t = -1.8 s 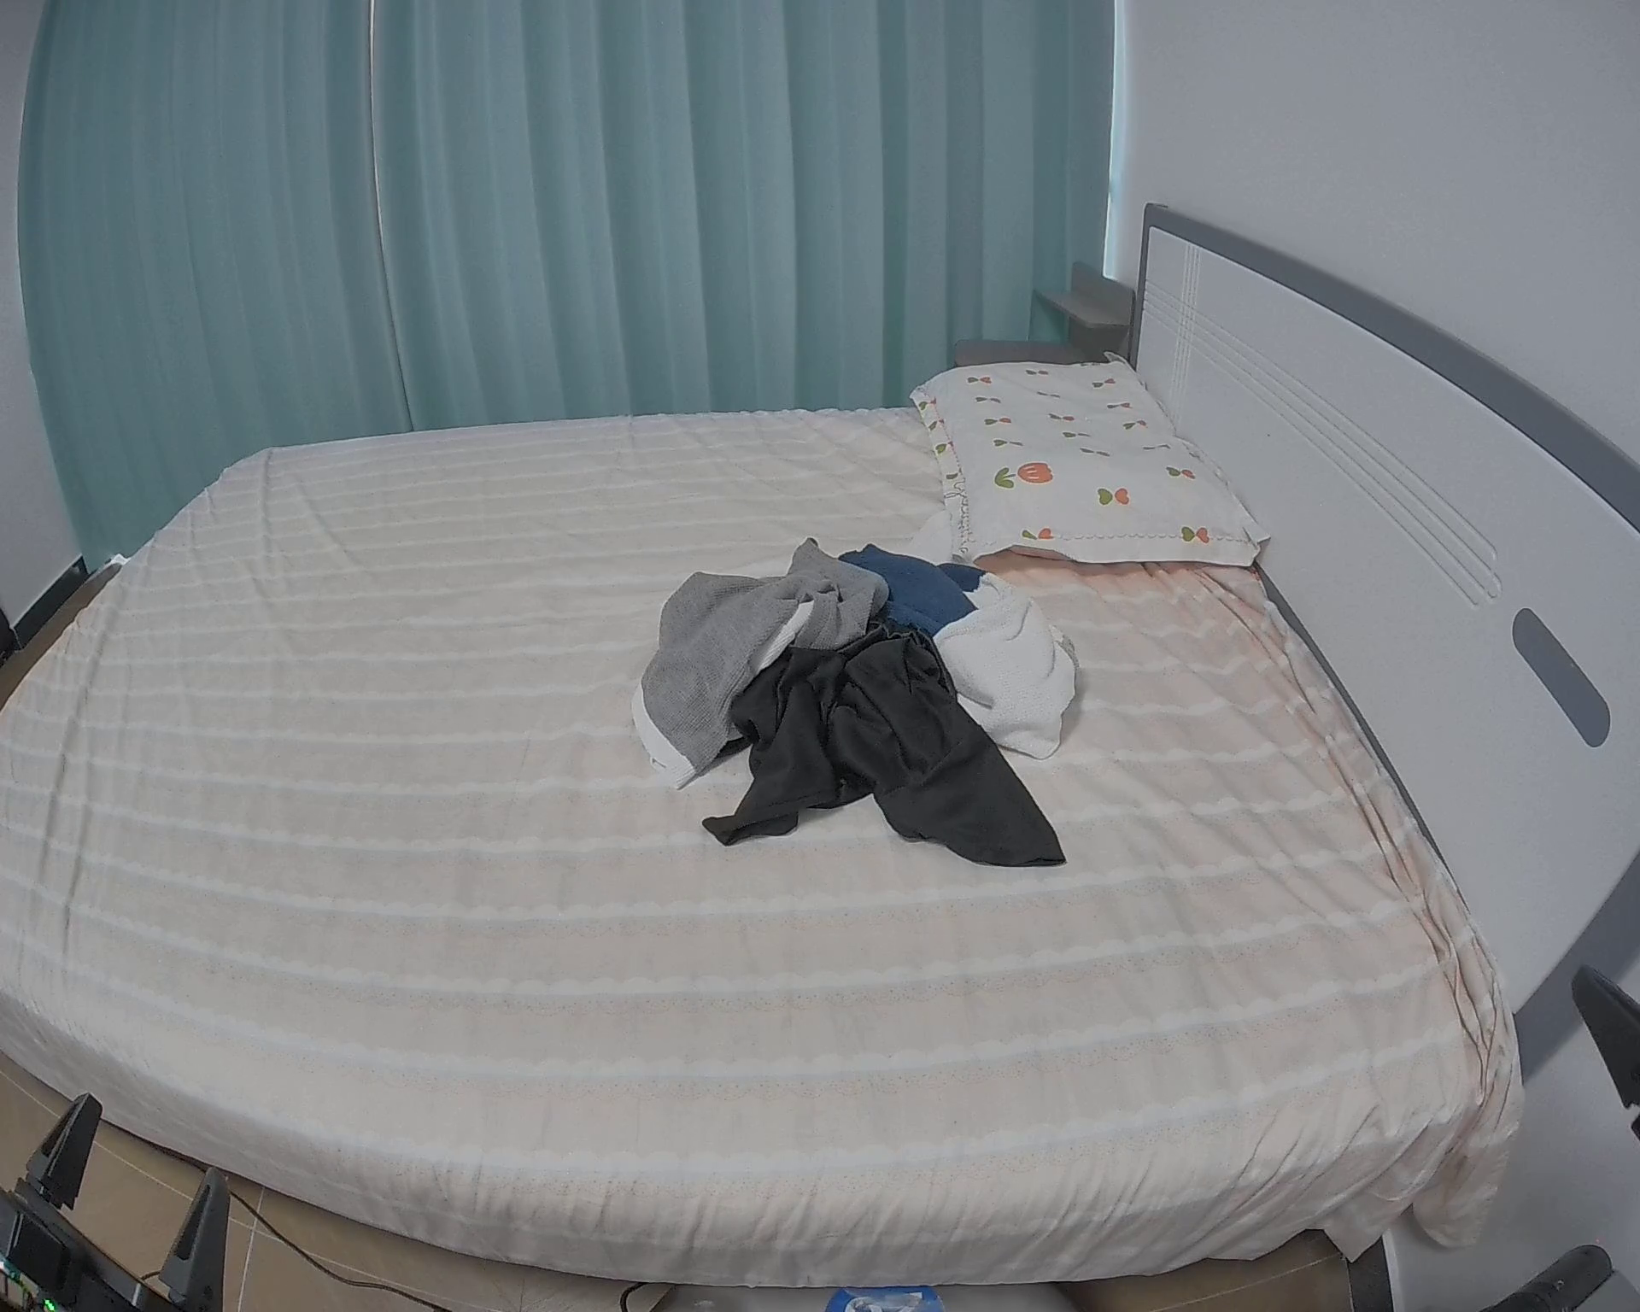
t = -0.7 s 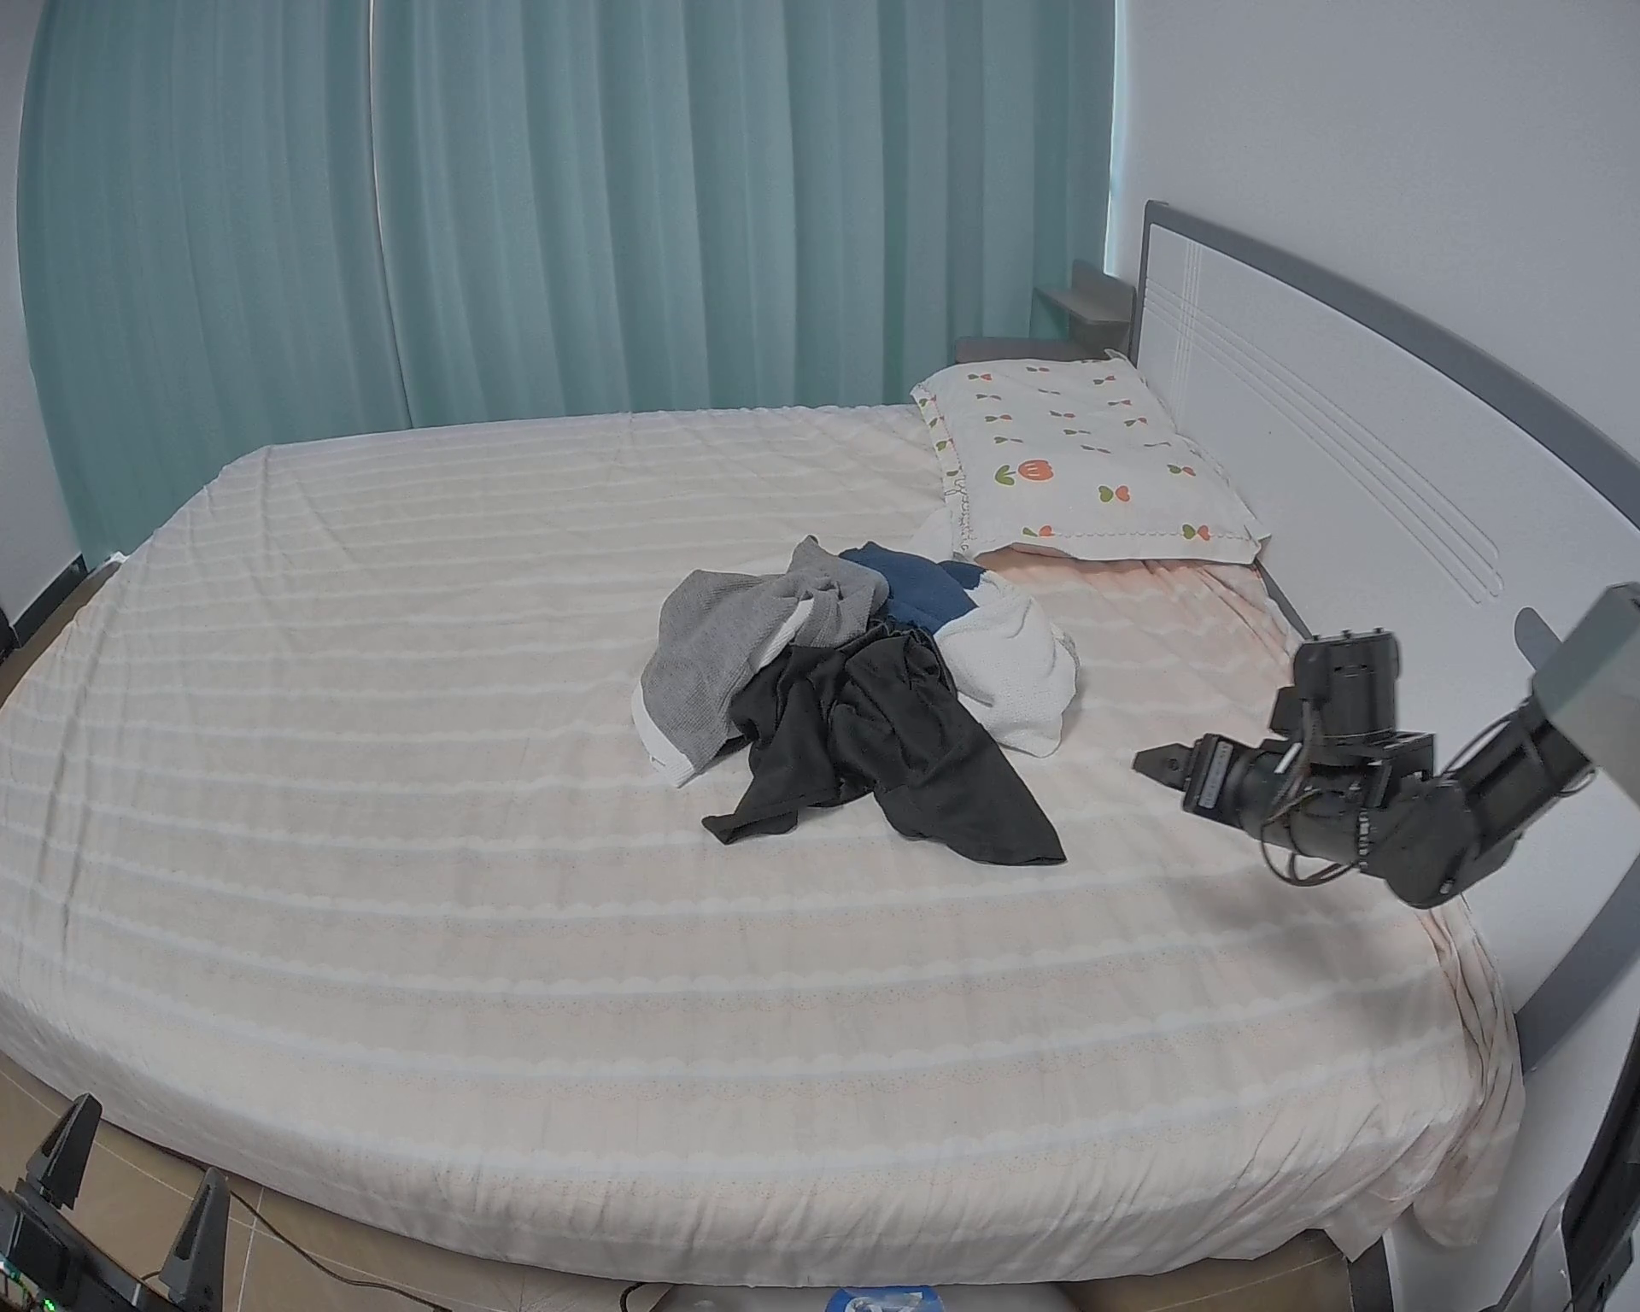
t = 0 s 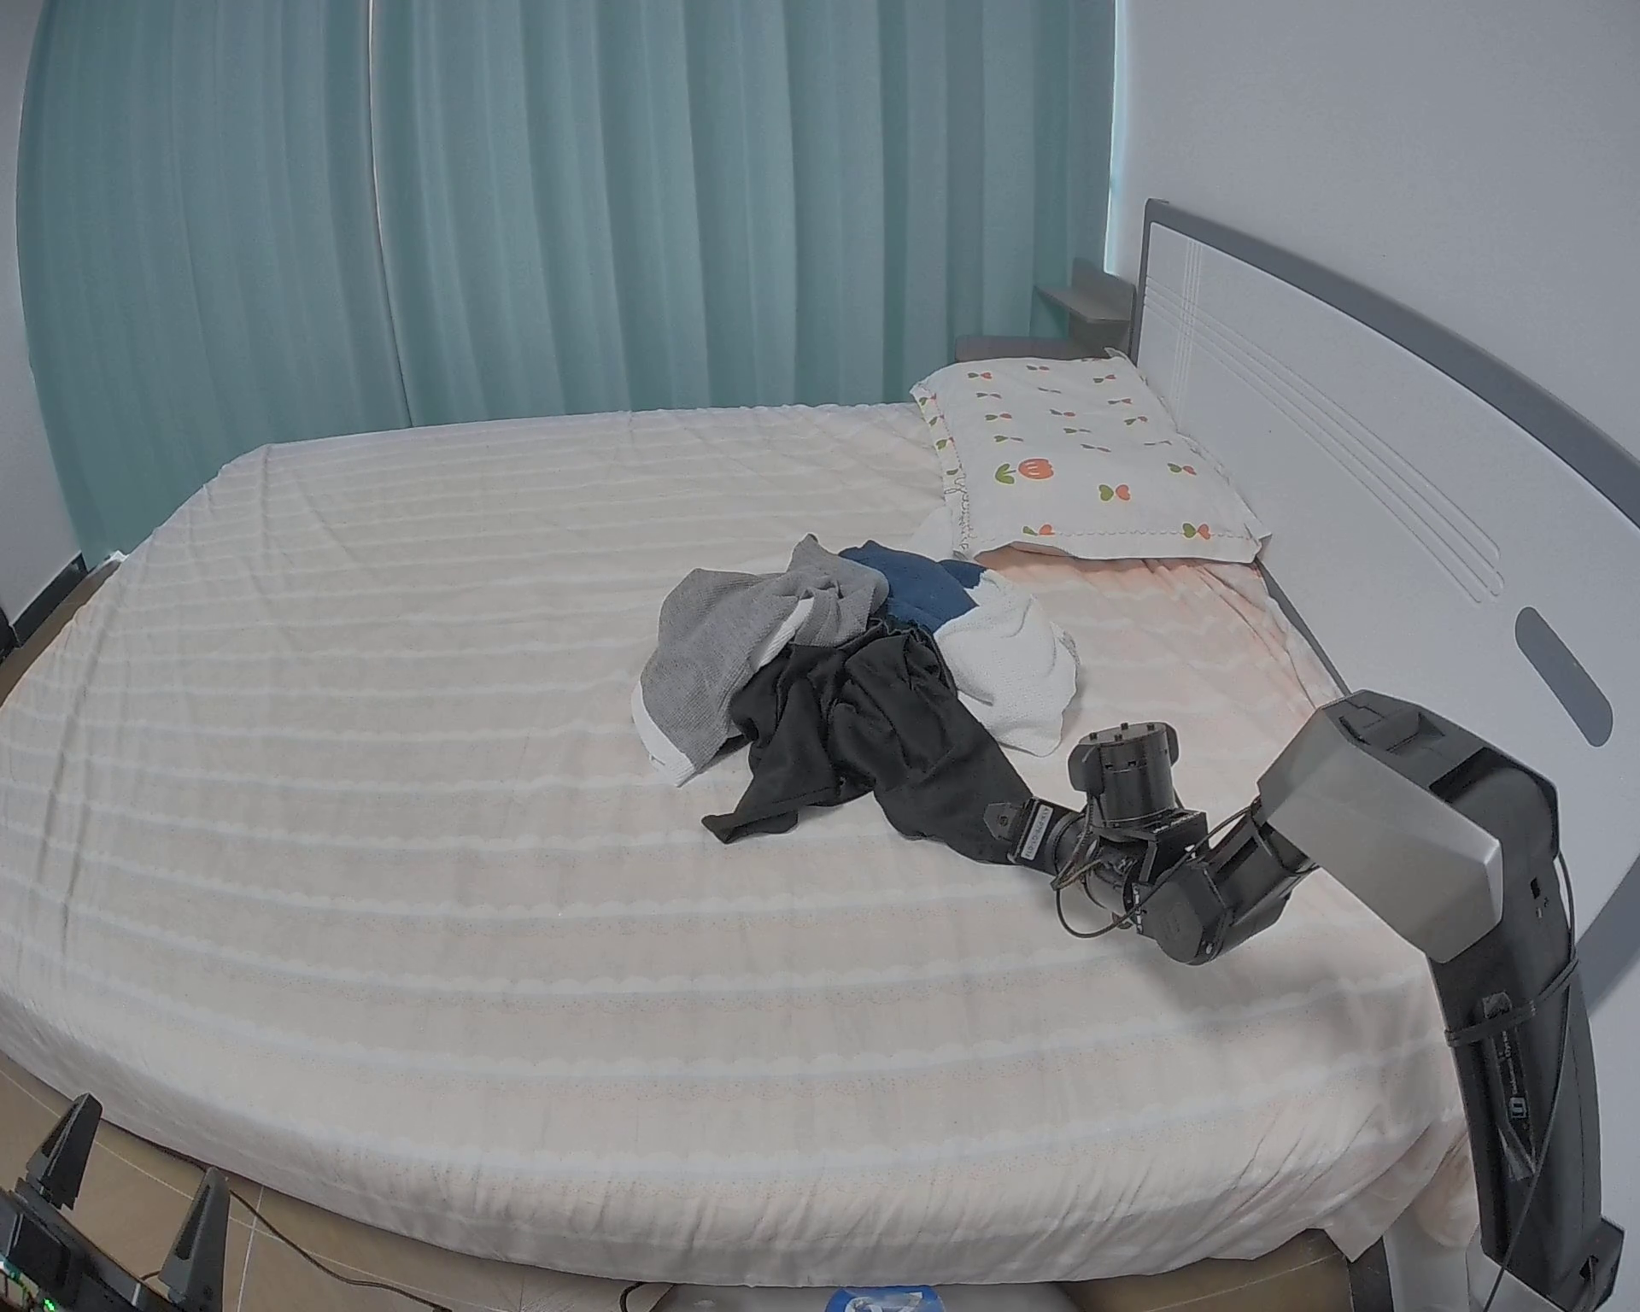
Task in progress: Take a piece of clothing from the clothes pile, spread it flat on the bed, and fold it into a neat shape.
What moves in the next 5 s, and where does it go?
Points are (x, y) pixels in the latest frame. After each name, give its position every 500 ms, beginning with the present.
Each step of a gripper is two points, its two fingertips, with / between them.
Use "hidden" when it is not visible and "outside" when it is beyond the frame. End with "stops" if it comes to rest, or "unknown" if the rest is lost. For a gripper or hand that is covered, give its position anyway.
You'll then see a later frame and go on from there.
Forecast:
black t-shirt: (884, 743) (884, 743) (884, 743) (897, 758) (938, 812) (951, 848) stops
robot's left gripper: (94, 1099)/(214, 1171) (95, 1099)/(214, 1171) (95, 1099)/(214, 1172) (94, 1099)/(214, 1171) (92, 1096)/(216, 1173) (58, 1055)/(177, 1156) (139, 984)/(265, 1097) (346, 937)/(476, 1013) (593, 947)/(731, 990) (709, 948)/(842, 983) (726, 890)/(847, 908)
robot's right gripper: (998, 803)/(1091, 837) (975, 819)/(1055, 845) (1018, 828)/(1023, 830) (1069, 851)/(1074, 852) (1137, 938)/(1141, 940) (1171, 940)/(1175, 941) (1175, 933)/(1179, 935) (1169, 925)/(1172, 926) (1188, 820)/(1190, 821) (1188, 819)/(1190, 819) (1200, 772)/(1201, 773)

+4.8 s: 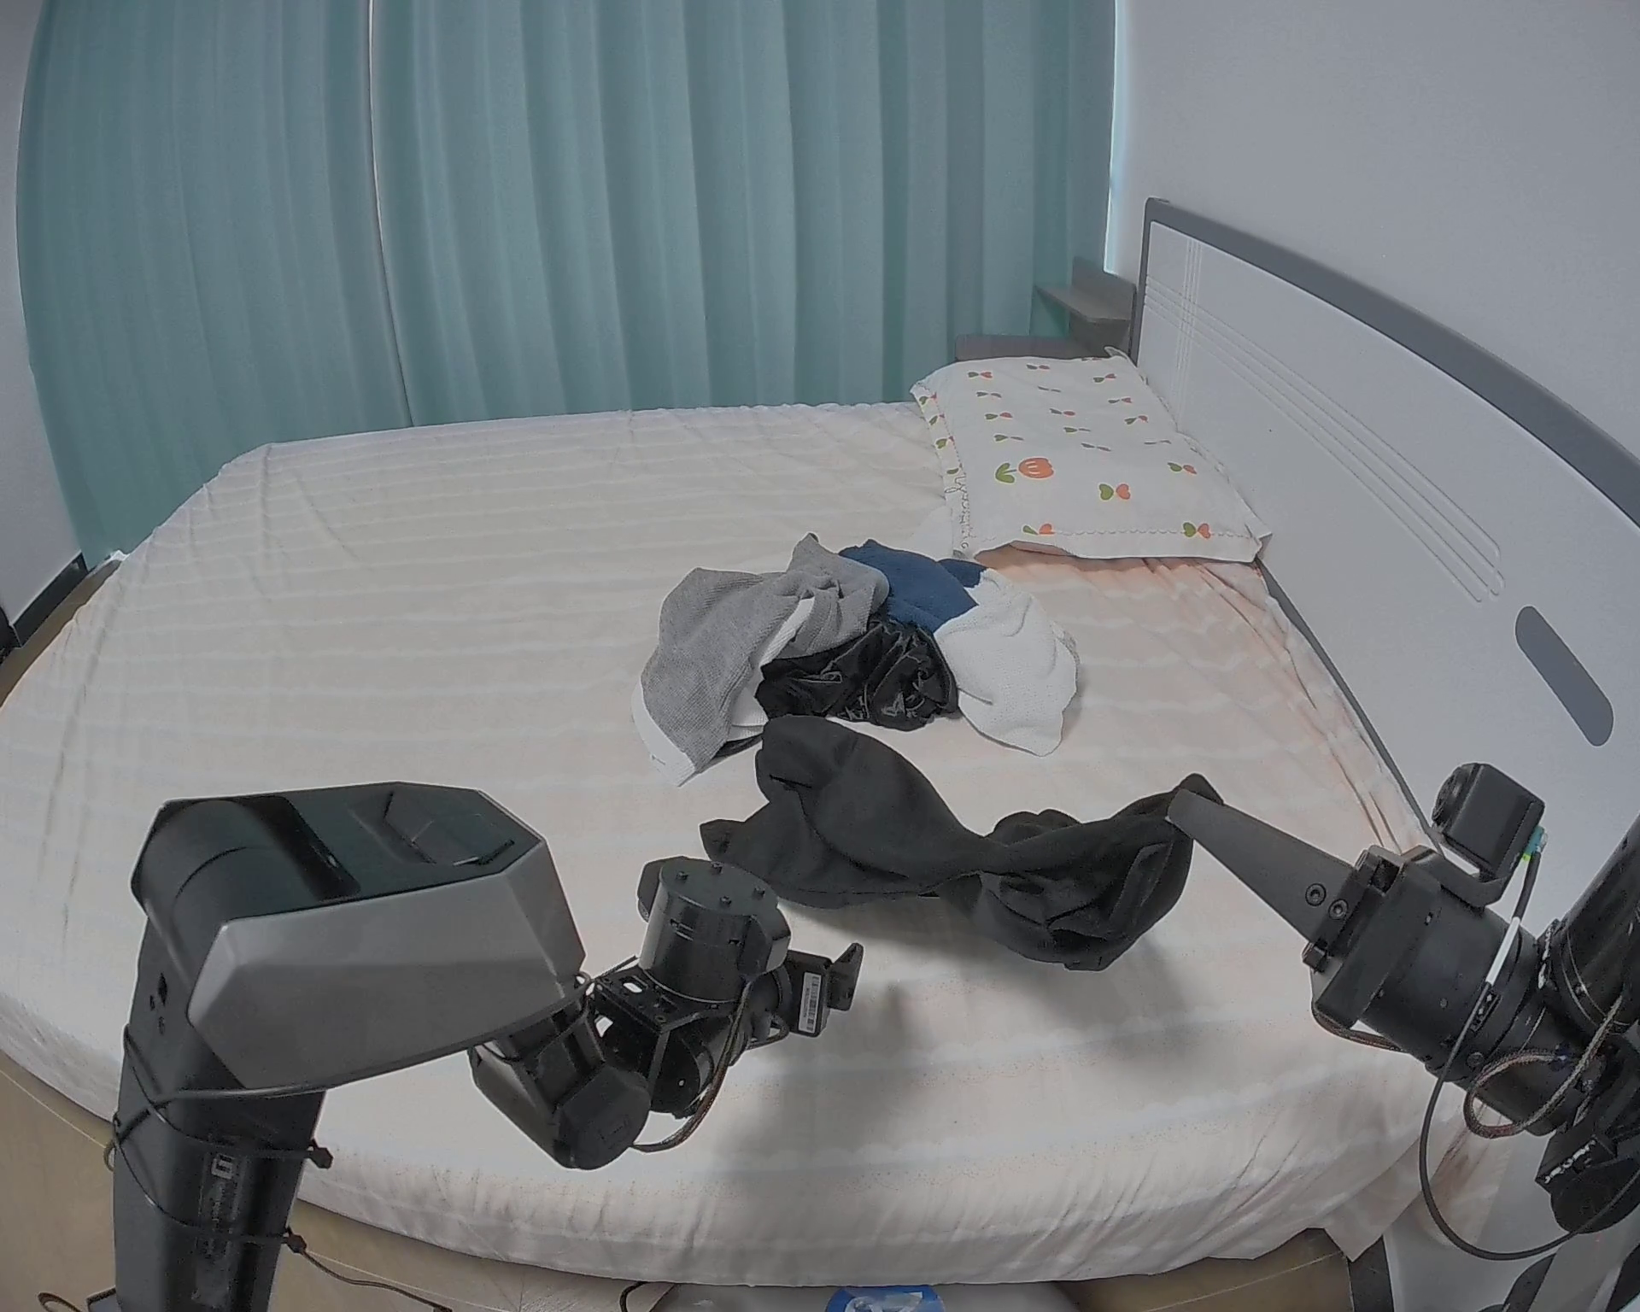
black t-shirt: (948, 851) (952, 854) (953, 861) (950, 869) (979, 819) (929, 878) (879, 938) (876, 922) (871, 902) (874, 891) (887, 887)
robot's left gripper: (724, 922)/(849, 948) (710, 867)/(825, 878) (743, 868)/(765, 868) (671, 865)/(679, 864) (600, 836)/(608, 834) (584, 859)/(591, 856) (585, 907)/(592, 903) (601, 940)/(608, 936) (604, 944)/(611, 941) (602, 953)/(609, 950) (590, 938)/(597, 935)
robot's right gripper: (1194, 792)/(1196, 792) (1208, 740)/(1209, 741) (1197, 741)/(1198, 742) (1189, 717)/(1191, 719) (1209, 489)/(1212, 493) (1150, 684)/(1153, 688) (1147, 779)/(1151, 782) (1157, 791)/(1160, 794) stops

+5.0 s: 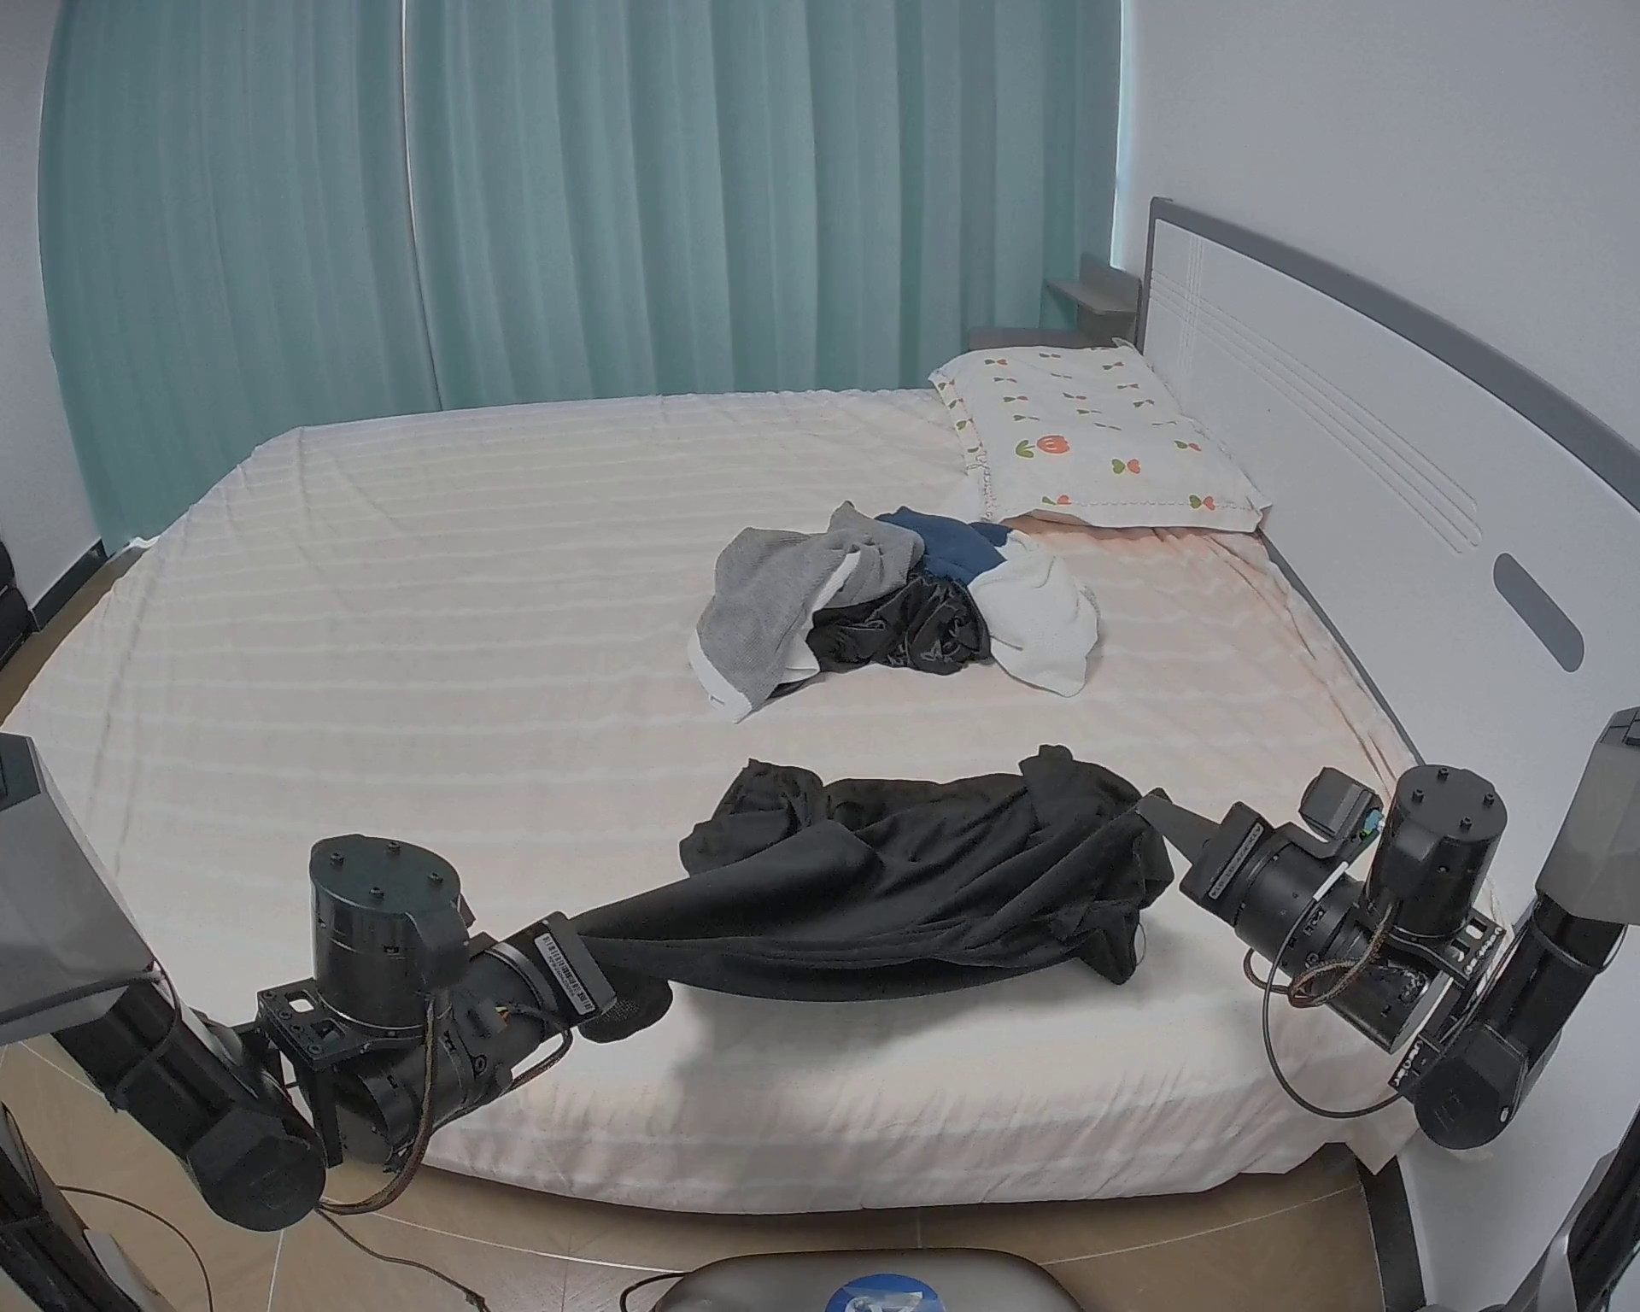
black t-shirt: (887, 887) (905, 907) (915, 928) (926, 942) (934, 951) (941, 959) (945, 967) (944, 970) (939, 931) (936, 856) (899, 730)
robot's left gripper: (590, 938)/(597, 935) (571, 912)/(577, 908) (566, 905)/(573, 901) (568, 905)/(575, 901) (569, 906)/(576, 903) (570, 908)/(577, 904) (571, 910)/(578, 906) (575, 917)/(581, 913) (584, 936)/(591, 933) (511, 765)/(518, 760) (423, 532)/(429, 523)
robot's right gripper: (1153, 796)/(1157, 799) (1157, 787)/(1161, 789) (1156, 784)/(1160, 787) (1155, 786)/(1159, 789) (1155, 785)/(1159, 788) (1155, 785)/(1158, 788) (1157, 784)/(1161, 786) (1158, 796)/(1162, 798) (1184, 765)/(1188, 767) (1328, 557)/(1330, 561) (1433, 208)/(1435, 215)

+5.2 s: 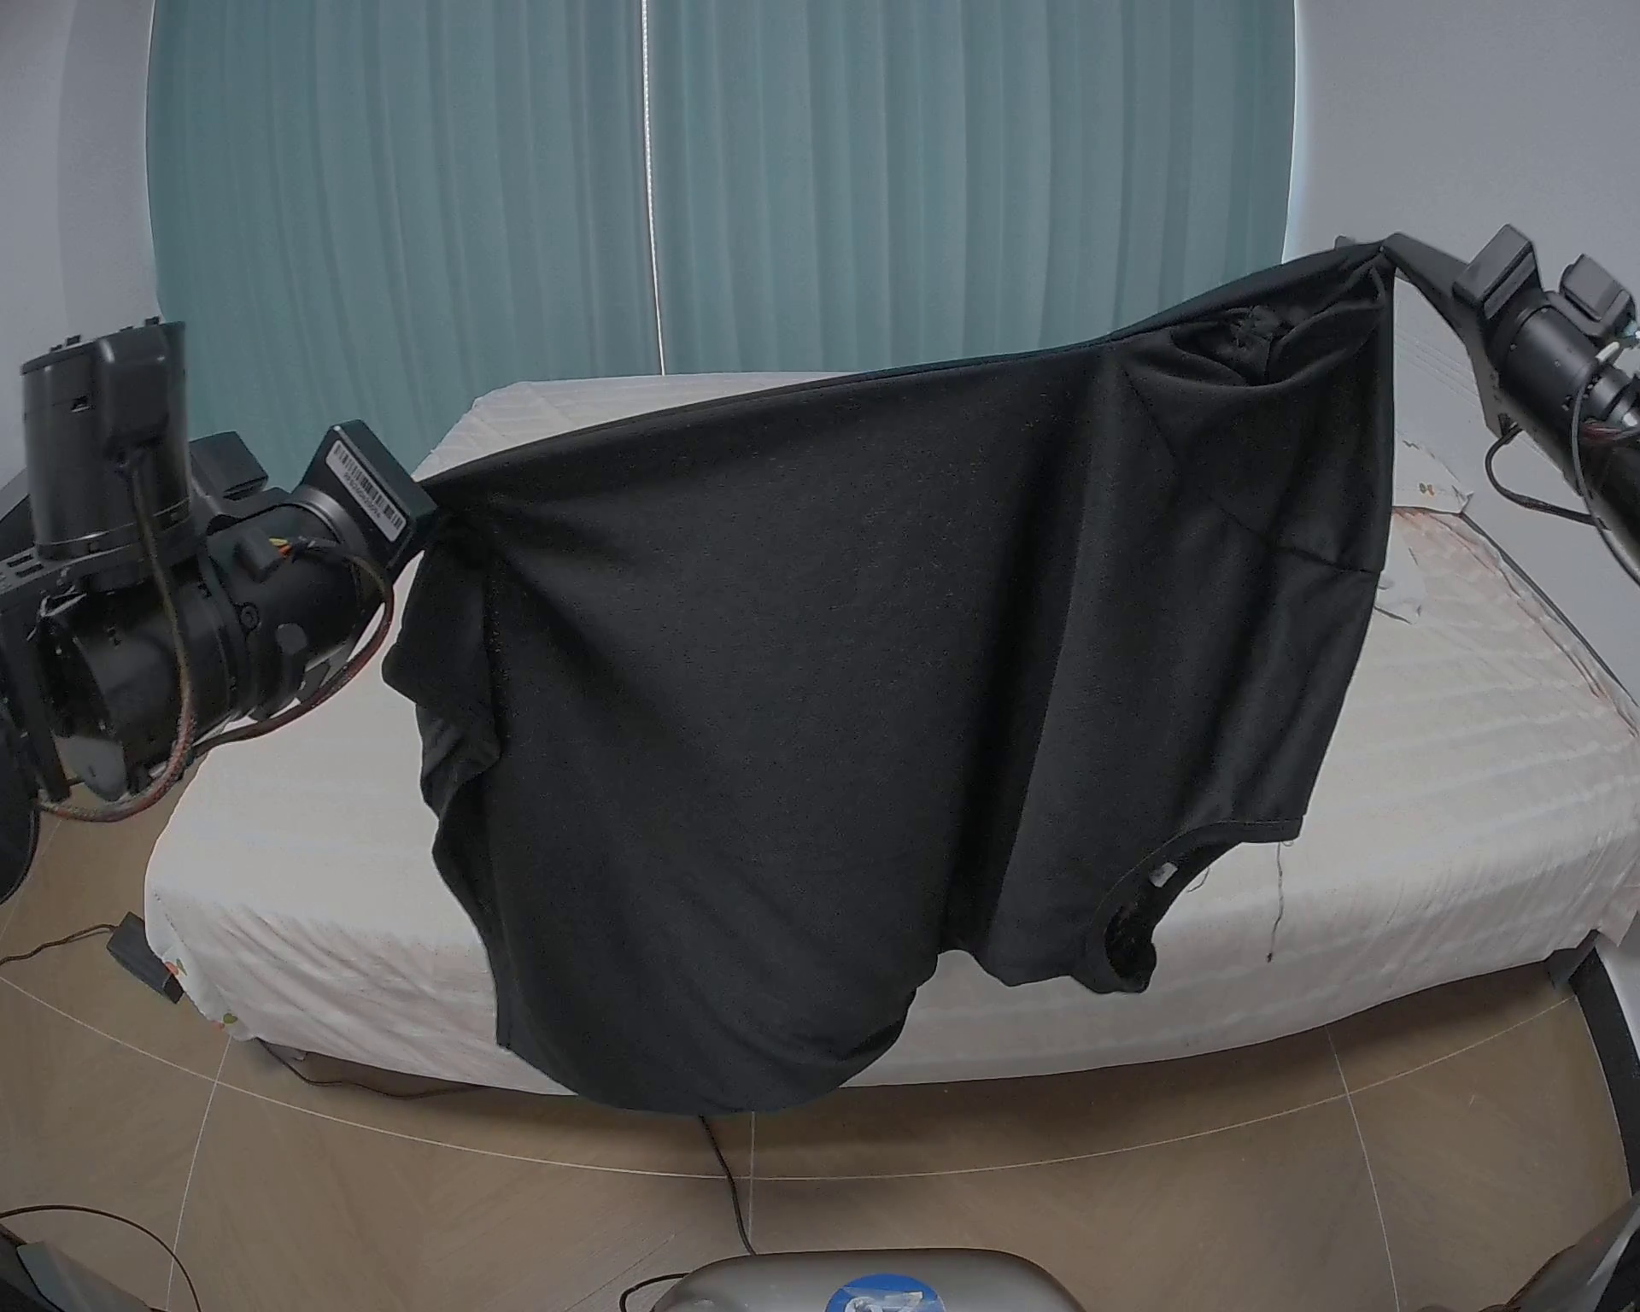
black t-shirt: (884, 679) (884, 766) (884, 853) (884, 940) (873, 996) (871, 1011) (871, 1015) (871, 1015) (870, 1001) (870, 950) (871, 896)
robot's left gripper: (438, 516)/(445, 507) (531, 564)/(537, 557) (601, 586)/(606, 580) (634, 666)/(640, 661) (626, 766)/(662, 734) (538, 810)/(621, 743) (522, 842)/(609, 778) (497, 904)/(583, 831) (530, 1028)/(609, 945) (537, 1058)/(619, 977) (534, 1070)/(621, 998)
robot's right gripper: (1404, 244)/(1407, 251) (1353, 353)/(1356, 358) (1269, 443)/(1272, 447) (1203, 555)/(1206, 558) (1136, 649)/(1196, 692) (1139, 739)/(1215, 785) (1144, 786)/(1211, 837) (1155, 837)/(1212, 898) (1156, 900)/(1214, 961) (1135, 967)/(1200, 1017) (1131, 973)/(1195, 1021)

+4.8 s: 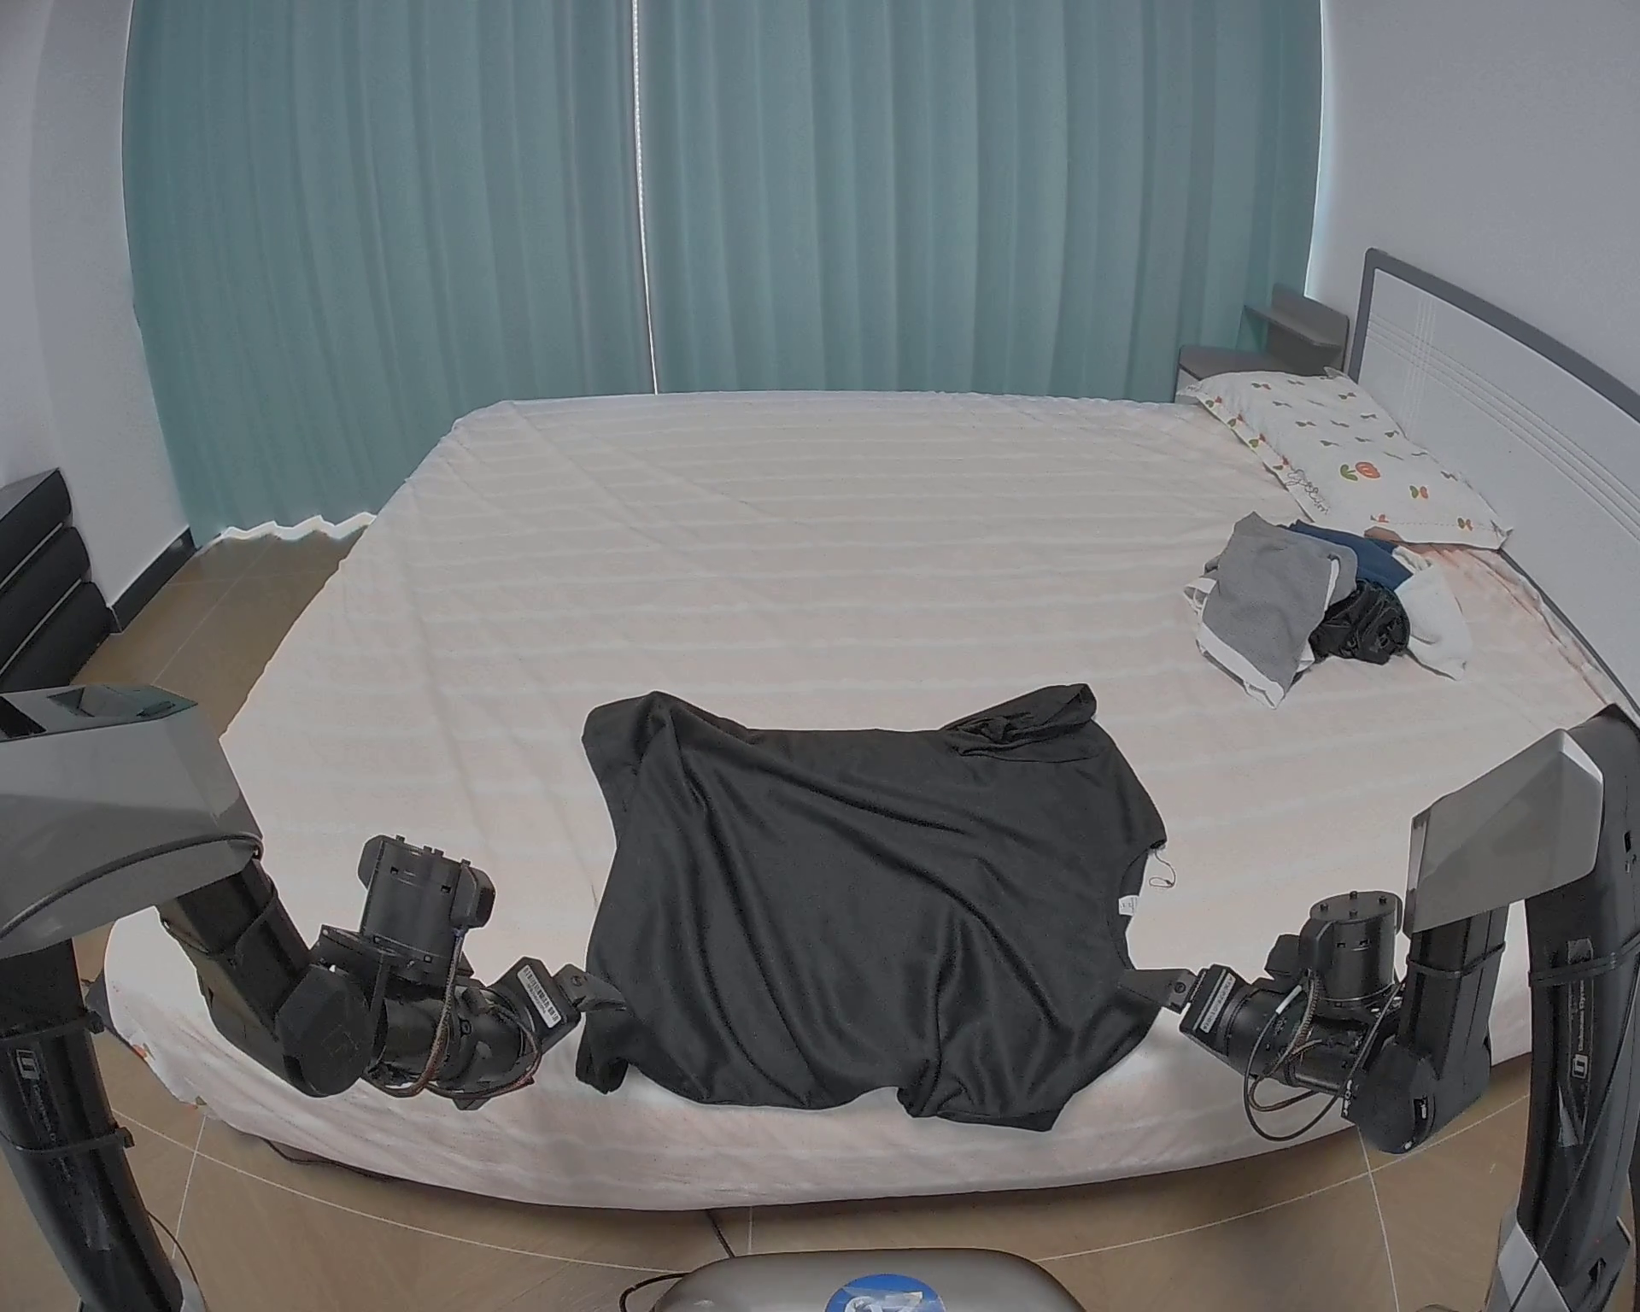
black t-shirt: (871, 902) (871, 889) (871, 889) (868, 889) (865, 885) (864, 882) (862, 878) (856, 865) (847, 847) stops
robot's left gripper: (531, 1071)/(618, 999) (553, 1075)/(647, 1010) (579, 1059)/(665, 1009) (556, 1013)/(562, 1008) (500, 939)/(505, 933) (488, 943)/(492, 937) (488, 948)/(492, 942) (478, 932)/(482, 927) stops
robot's right gripper: (1131, 969)/(1195, 1017) (1129, 971)/(1193, 1019) (1118, 976)/(1183, 1022) (1100, 978)/(1167, 1022) (1109, 950)/(1173, 996) (1109, 950)/(1173, 998) (1148, 922)/(1152, 925) (1146, 843)/(1149, 845) (1126, 781)/(1130, 783) (1078, 778)/(1150, 819) (1024, 938)/(1099, 958)

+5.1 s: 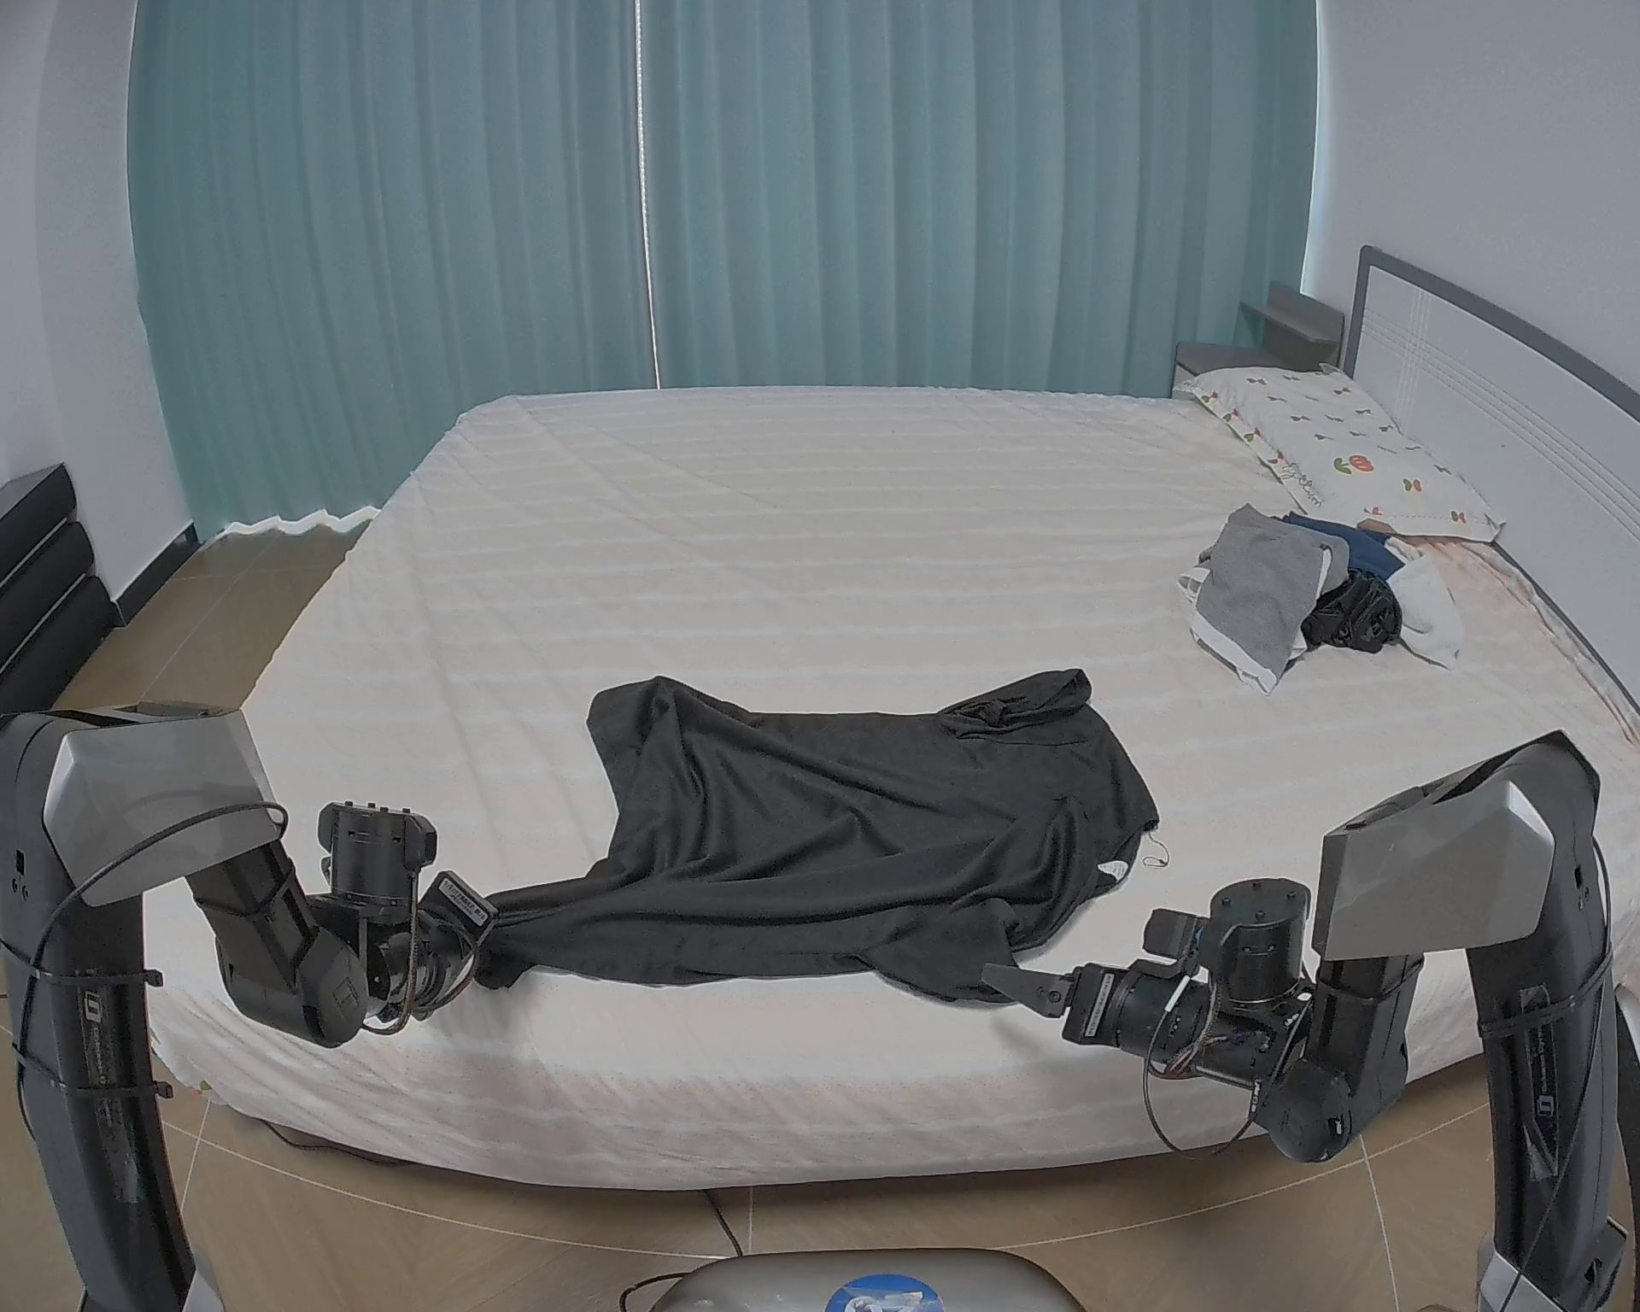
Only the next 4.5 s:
black t-shirt: (843, 843) (843, 843) (843, 844) (846, 852) (860, 885) (874, 918) stops
robot's left gripper: (471, 933)/(475, 927) (472, 935)/(476, 929) (472, 935)/(476, 930) (474, 945)/(479, 939) (511, 1064)/(518, 1061) (536, 1124)/(543, 1122) (488, 1126)/(598, 1095) (497, 1063)/(590, 1004) (499, 1035)/(588, 970) (504, 1034)/(590, 966)
robot's right gripper: (1000, 955)/(1077, 968) (950, 953)/(1031, 954) (950, 956)/(1020, 958) (1020, 956)/(1026, 957) (1183, 998)/(1188, 999) (1223, 1072)/(1229, 1072) (1179, 1066)/(1265, 1063) (1203, 918)/(1266, 975) stops

